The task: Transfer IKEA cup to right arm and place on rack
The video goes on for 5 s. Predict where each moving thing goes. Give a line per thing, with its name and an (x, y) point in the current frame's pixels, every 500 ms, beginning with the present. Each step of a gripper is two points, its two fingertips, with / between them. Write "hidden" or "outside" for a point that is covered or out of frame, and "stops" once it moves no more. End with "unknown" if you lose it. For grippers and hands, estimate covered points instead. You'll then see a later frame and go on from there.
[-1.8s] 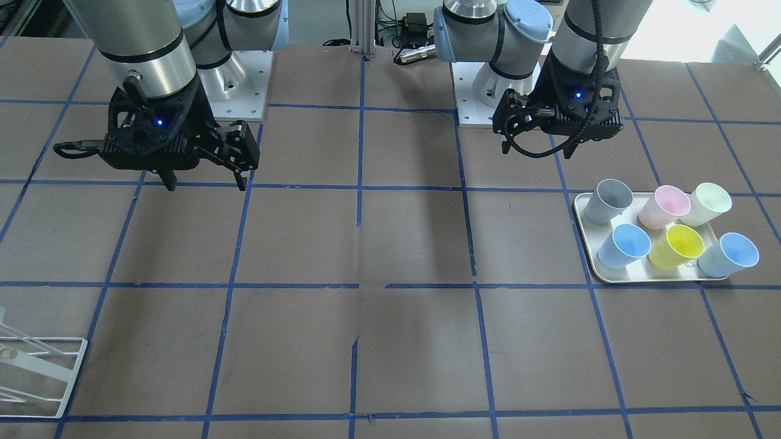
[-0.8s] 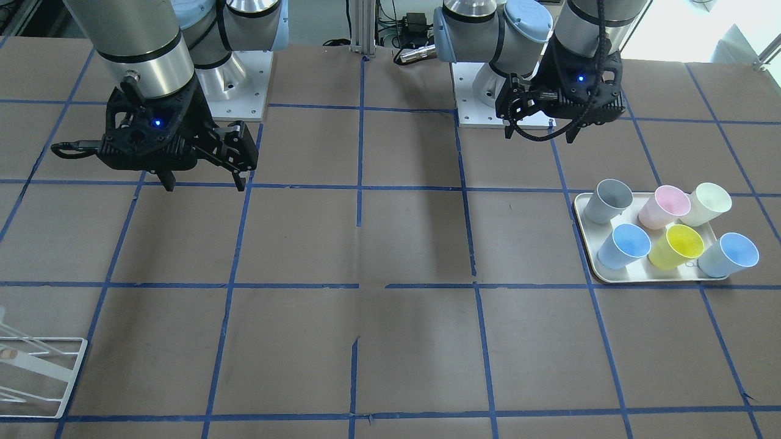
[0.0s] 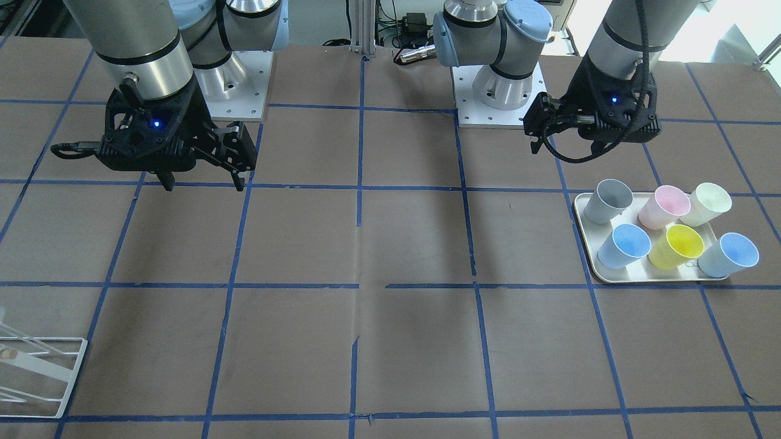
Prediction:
light blue cup: (624, 246) (624, 246) (624, 246) (624, 246) (624, 246) (624, 246) (624, 246) (623, 247) (622, 249) (608, 247) (576, 238)
robot's left gripper: (590, 153)/(535, 150) (632, 167)/(578, 161) (664, 196)/(611, 188) (675, 223)/(628, 212) (674, 240)/(636, 229) (669, 252)/(633, 241) (660, 257)/(626, 244) (651, 258)/(628, 250) (642, 255)/(641, 255) (662, 253)/(661, 253) (594, 245)/(593, 244)
robot's right gripper: (239, 185)/(175, 186) (238, 185)/(175, 186) (238, 185)/(174, 186) (238, 185)/(175, 185) (238, 185)/(175, 185) (239, 185)/(176, 185) (239, 184)/(176, 185) (240, 184)/(177, 185) (238, 185)/(174, 186) (197, 189)/(131, 193) (127, 191)/(61, 201)

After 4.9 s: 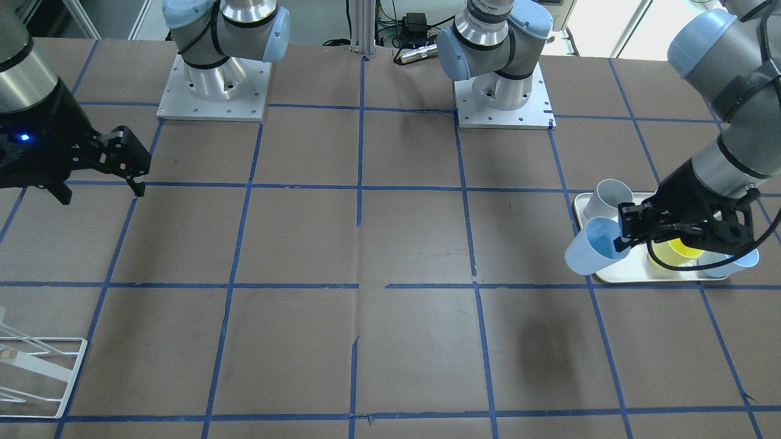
light blue cup: (596, 246) (517, 214) (439, 182) (371, 151) (341, 126) (324, 114) (318, 112) (313, 110) stops
robot's left gripper: (621, 248)/(619, 248) (512, 226)/(511, 226) (426, 187)/(425, 187) (389, 152)/(389, 152) (361, 130)/(361, 130) (336, 116)/(336, 116) (325, 107)/(325, 107) stops
robot's right gripper: (143, 192)/(75, 199) (101, 184)/(46, 200) (121, 151)/(92, 169) (132, 121)/(128, 137) (132, 114)/(139, 115) (167, 103)/(171, 98) (214, 97)/(214, 95) (249, 90)/(244, 90) (279, 94)/(270, 96) (294, 97)/(285, 99) (295, 98)/(286, 101)

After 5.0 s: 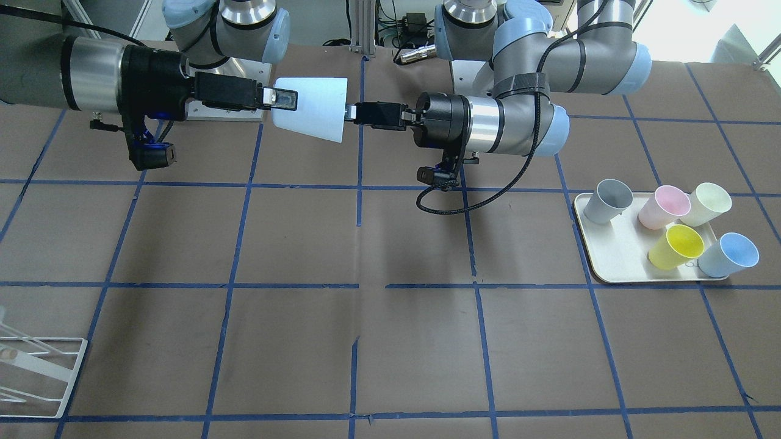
light blue cup: (310, 109) (309, 109) (309, 110) (277, 126) (211, 158) (146, 189) (92, 225) (53, 266) (14, 306) (16, 313) (21, 316)
robot's left gripper: (324, 110)/(324, 110) (324, 109)/(324, 109) (324, 109)/(324, 108) (330, 106)/(332, 103) (375, 146)/(374, 146) (452, 203)/(429, 208) (528, 219)/(487, 223) (573, 177)/(523, 183) (579, 157)/(528, 162) (568, 155)/(516, 159) (559, 149)/(505, 151)
robot's right gripper: (295, 98)/(286, 101) (299, 99)/(292, 102) (295, 104)/(289, 107) (283, 110)/(278, 113) (251, 132)/(242, 138) (173, 172)/(143, 174) (85, 213)/(38, 214) (27, 274)/outside (12, 292)/outside (27, 312)/outside (39, 303)/outside

